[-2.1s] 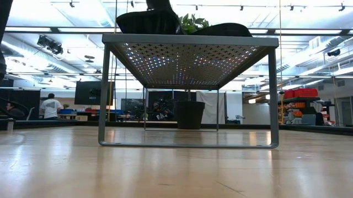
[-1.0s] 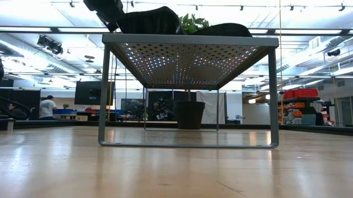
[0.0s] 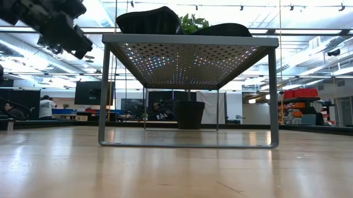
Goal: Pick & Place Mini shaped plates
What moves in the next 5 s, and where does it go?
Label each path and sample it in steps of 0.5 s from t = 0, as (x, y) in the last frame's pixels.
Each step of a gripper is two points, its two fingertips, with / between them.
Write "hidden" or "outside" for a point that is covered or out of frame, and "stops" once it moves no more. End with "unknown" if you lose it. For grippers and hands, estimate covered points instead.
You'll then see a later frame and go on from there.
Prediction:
robot's left gripper: (92, 48)/(91, 47) (92, 66)/(91, 65) (89, 67)/(89, 67) (87, 64)/(87, 63) (87, 56)/(86, 56) (86, 50)/(86, 50) (85, 46)/(85, 46) (85, 46)/(85, 46) (86, 45)/(85, 43) stops

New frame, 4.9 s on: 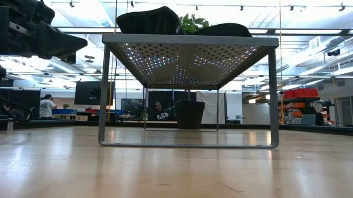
robot's right gripper: outside outside outside outside (294, 7)/(293, 8) (285, 25)/(284, 26) (282, 37)/(281, 38) (282, 47)/(281, 48) stops

